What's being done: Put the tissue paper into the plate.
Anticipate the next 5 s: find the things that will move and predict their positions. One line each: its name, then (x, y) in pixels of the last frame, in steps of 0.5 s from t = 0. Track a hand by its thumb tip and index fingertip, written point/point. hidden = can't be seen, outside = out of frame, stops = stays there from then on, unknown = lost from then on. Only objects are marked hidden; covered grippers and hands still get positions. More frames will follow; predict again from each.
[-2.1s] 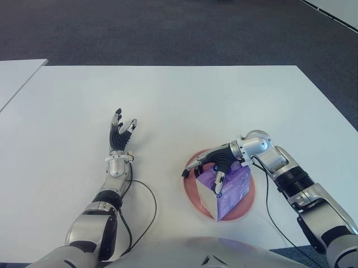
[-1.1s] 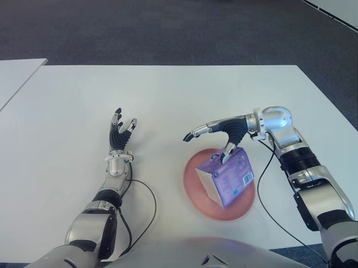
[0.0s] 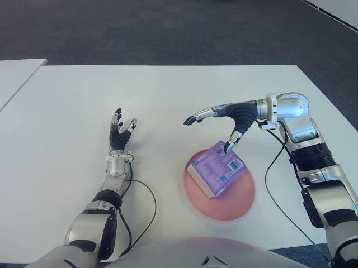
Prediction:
purple tissue pack: (217, 169) (217, 169) (217, 169) (217, 171) (217, 173) (218, 173) (220, 169) (223, 165) (224, 168) (225, 170) (226, 171)
pink plate: (219, 184) (219, 184) (219, 184) (219, 184) (219, 184) (220, 183) (222, 180) (224, 177) (225, 178) stops
right robot hand: (225, 152)/(184, 123) (235, 121)/(195, 94) (244, 80)/(225, 45) (242, 84)/(231, 53) (238, 99)/(231, 75) (234, 111)/(229, 92) (229, 118)/(226, 99) (225, 125)/(223, 106) (225, 126)/(223, 106) stops

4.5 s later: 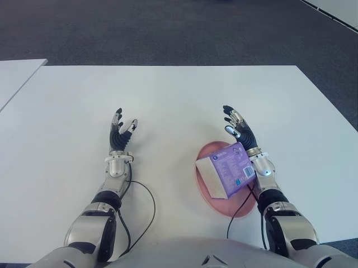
purple tissue pack: (225, 170) (226, 171) (226, 172) (225, 173) (220, 175) (215, 179) (215, 179) (215, 180) (215, 179) (215, 179) (201, 174)
pink plate: (227, 179) (227, 179) (227, 179) (226, 179) (223, 181) (223, 185) (223, 185) (223, 185) (222, 184) (222, 184) (204, 179)
right robot hand: (225, 128)/(223, 107) (225, 129)/(222, 107) (224, 129)/(221, 107) (221, 130)/(218, 109) (212, 131)/(209, 111) (213, 126)/(209, 105) (221, 122)/(218, 99) (230, 118)/(227, 92) (243, 126)/(242, 101) (243, 131)/(254, 112) (233, 130)/(252, 118)

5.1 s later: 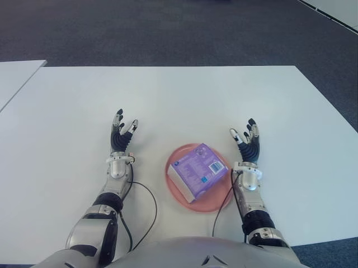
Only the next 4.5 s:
purple tissue pack: (198, 173) (178, 171) (174, 171) stops
pink plate: (200, 178) (182, 178) (178, 178) stops
right robot hand: (231, 130)/(251, 119) (215, 135)/(235, 123) (211, 136)/(229, 122) (227, 131)/(241, 116) (249, 119)/(263, 99) (230, 123)/(238, 107) (229, 129)/(234, 112) (214, 129)/(217, 113) (213, 125)/(219, 111) (211, 125)/(222, 109)

